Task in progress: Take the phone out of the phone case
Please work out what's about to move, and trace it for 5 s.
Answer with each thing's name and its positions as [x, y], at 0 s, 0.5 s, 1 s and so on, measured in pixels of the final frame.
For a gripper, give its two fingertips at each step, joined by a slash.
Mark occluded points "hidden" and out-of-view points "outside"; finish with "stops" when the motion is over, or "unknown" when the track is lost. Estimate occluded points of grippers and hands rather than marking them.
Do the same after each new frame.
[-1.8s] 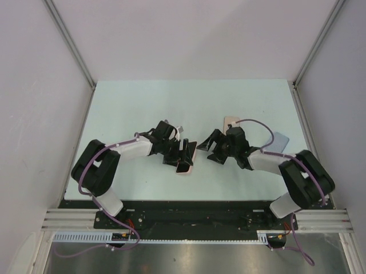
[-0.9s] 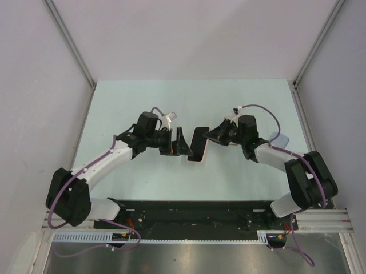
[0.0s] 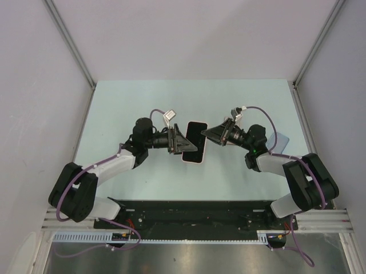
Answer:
phone with black screen: [194, 142] [196, 143] [197, 144] [197, 143] [196, 132] [194, 125] [193, 124] [192, 128] [193, 133] [203, 134] [213, 154]
pink phone case: [194, 142] [196, 143] [197, 144] [197, 143] [196, 132] [194, 125] [193, 124] [192, 128] [193, 133] [203, 134] [214, 155]
robot's left gripper: [194, 151]/[197, 148] [197, 150]/[197, 149] [197, 153]/[197, 152] [197, 152]/[198, 152] [198, 143]/[198, 143] [198, 131]/[197, 131] [195, 133]/[195, 133] [192, 139]/[192, 139] [191, 144]/[191, 144] [201, 137]/[199, 135] [184, 120]/[193, 115]
robot's right gripper: [202, 132]/[202, 132] [202, 130]/[202, 131] [207, 125]/[206, 129] [207, 124]/[207, 126] [205, 113]/[204, 114] [203, 97]/[203, 98] [201, 98]/[201, 98] [198, 112]/[199, 113] [193, 131]/[193, 130] [205, 132]/[205, 132] [217, 151]/[218, 152]

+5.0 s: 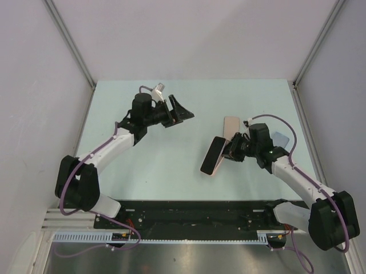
phone with black screen: [213, 155] [209, 162] [205, 167] [204, 167] [204, 167] [202, 167] [201, 168] [200, 167] [200, 166] stops
pink phone case: [215, 156] [211, 162] [208, 167] [207, 167] [207, 167] [206, 168] [204, 168] [204, 167] [204, 166] stops
robot's left gripper: [183, 120]/[193, 115] [196, 148]/[211, 148] [199, 153]/[214, 154] [200, 153]/[215, 155] [200, 156]/[213, 156] [196, 157]/[210, 157] [198, 154]/[209, 157] [199, 154]/[206, 156] [196, 152]/[204, 154] [194, 150]/[200, 151] [195, 148]/[199, 149]
robot's right gripper: [217, 153]/[218, 154] [212, 165]/[214, 165] [209, 166]/[210, 167] [210, 166]/[211, 167] [208, 165]/[209, 166] [203, 166]/[204, 167] [204, 167]/[205, 167] [203, 164]/[204, 165] stops

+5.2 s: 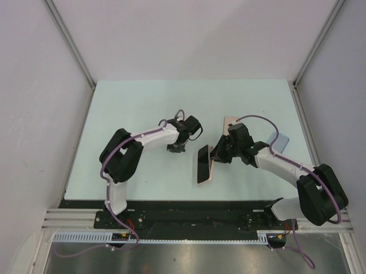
phone with black screen: [203, 164] [202, 163] [201, 162] [200, 163] [199, 163] [199, 163] [200, 162] [201, 158] [195, 153] [179, 146] [175, 142]
pink phone case: [206, 164] [205, 163] [204, 162] [204, 163] [204, 163] [204, 164] [204, 163] [205, 161] [208, 157] [215, 152] [234, 140]
robot's left gripper: [173, 151]/[173, 151] [182, 149]/[184, 149] [189, 158]/[202, 153] [191, 155]/[203, 149] [194, 152]/[203, 149] [197, 151]/[200, 150] [196, 150]/[196, 150] [201, 145]/[201, 145] [197, 142]/[197, 142] [174, 135]/[174, 135] [172, 129]/[172, 129]
robot's right gripper: [207, 158]/[209, 158] [214, 159]/[216, 159] [205, 154]/[207, 155] [204, 155]/[206, 156] [203, 155]/[205, 156] [202, 155]/[204, 155] [201, 154]/[203, 155] [207, 150]/[209, 150] [207, 147]/[209, 147] [218, 145]/[220, 146] [236, 138]/[237, 138]

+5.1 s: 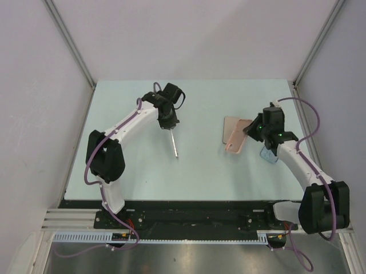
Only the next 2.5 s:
phone with black screen: [174, 141] [169, 139] [166, 136] stops
pink phone case: [239, 136] [255, 126] [258, 124] stops
robot's left gripper: [171, 128]/[171, 128] [168, 125]/[168, 125] [163, 122]/[164, 122] [159, 117]/[177, 115] [141, 134]/[161, 132] [139, 136]/[158, 134]
robot's right gripper: [245, 130]/[247, 131] [265, 123]/[266, 124] [270, 107]/[280, 122] [261, 128]/[277, 141] [253, 138]/[271, 148] [253, 139]/[272, 149]

